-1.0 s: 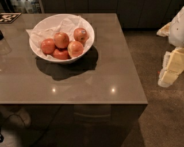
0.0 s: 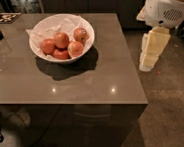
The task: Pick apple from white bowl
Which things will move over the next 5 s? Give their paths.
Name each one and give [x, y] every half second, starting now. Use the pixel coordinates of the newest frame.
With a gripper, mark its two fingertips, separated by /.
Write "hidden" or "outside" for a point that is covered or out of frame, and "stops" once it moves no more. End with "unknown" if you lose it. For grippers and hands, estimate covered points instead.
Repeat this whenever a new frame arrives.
robot gripper: [145, 69]/[137, 18] [134, 65]/[125, 14] [121, 55]/[115, 6] [104, 43]/[101, 0] [92, 34]/[90, 0] [83, 36]/[83, 1] [76, 38]/[76, 5] [71, 39]/[72, 8] [61, 44]/[63, 14] [61, 46]/[64, 18] [61, 49]/[64, 21]

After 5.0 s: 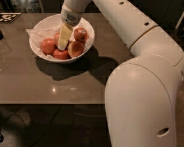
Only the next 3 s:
red apple: [62, 40] [62, 40] [62, 40] [61, 40] [61, 40] [61, 38] [60, 30]
robot gripper: [61, 49]/[64, 21] [60, 52]/[63, 25] [59, 53]/[62, 28] [60, 50]/[63, 34] [60, 49]/[63, 34] [60, 47]/[63, 32] [59, 40]/[62, 24]

